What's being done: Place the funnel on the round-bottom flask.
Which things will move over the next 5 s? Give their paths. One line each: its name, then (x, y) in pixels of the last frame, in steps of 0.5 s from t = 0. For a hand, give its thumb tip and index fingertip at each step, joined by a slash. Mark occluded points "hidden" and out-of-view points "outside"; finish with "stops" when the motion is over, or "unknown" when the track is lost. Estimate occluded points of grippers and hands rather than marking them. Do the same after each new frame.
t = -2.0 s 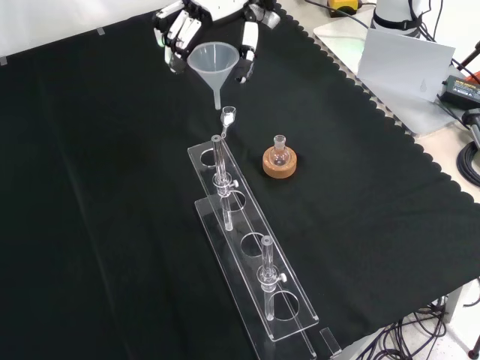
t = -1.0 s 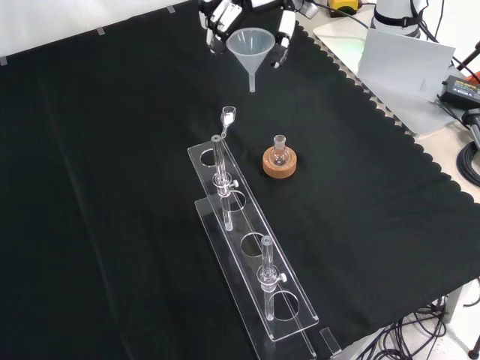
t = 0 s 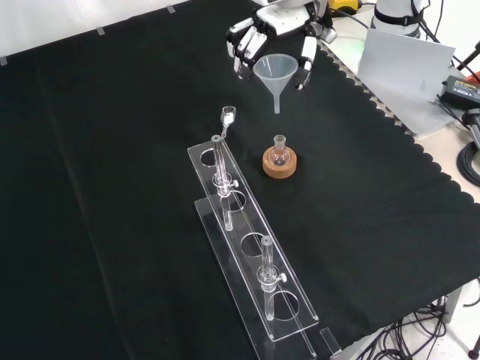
translucent plastic funnel: (276, 76) (266, 91) (252, 91) (248, 78) (257, 70) (270, 69) (279, 77) (277, 85) (274, 91) (279, 97) (282, 102)
five-fingered robot hand: (299, 87)/(245, 76) (288, 102)/(235, 91) (273, 103)/(222, 90) (270, 90)/(218, 77) (280, 82)/(225, 70) (293, 81)/(236, 72) (304, 88)/(246, 81) (301, 96)/(245, 90) (298, 102)/(243, 97) (303, 106)/(248, 104) (306, 111)/(252, 110)

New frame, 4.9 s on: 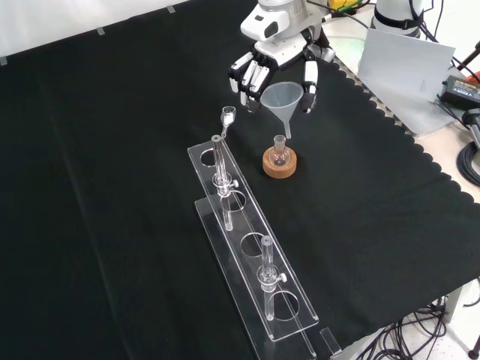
translucent plastic funnel: (283, 103) (280, 101) (277, 102) (273, 104) (269, 103) (271, 103) (273, 105) (274, 108) (274, 111) (274, 115) (275, 118)
five-fingered robot hand: (307, 111)/(253, 110) (303, 110)/(249, 108) (300, 111)/(247, 109) (296, 114)/(243, 111) (292, 112)/(239, 109) (294, 113)/(241, 110) (296, 114)/(243, 112) (297, 117)/(244, 115) (297, 120)/(245, 119) (297, 124)/(245, 123) (297, 128)/(245, 128)

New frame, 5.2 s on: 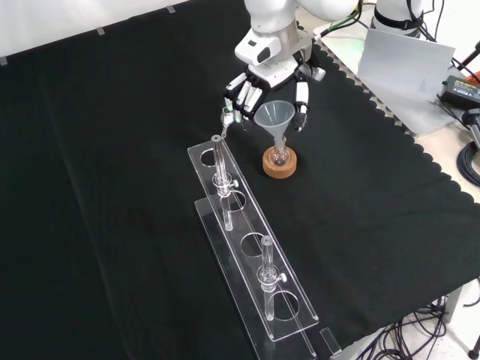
five-fingered robot hand: (298, 130)/(246, 130) (297, 133)/(246, 133) (298, 134)/(247, 133) (299, 135)/(248, 133) (300, 135)/(249, 133) (302, 135)/(251, 135) (303, 137)/(252, 136) (302, 136)/(250, 134) (299, 134)/(245, 132) (301, 130)/(239, 124) (302, 115)/(235, 105)

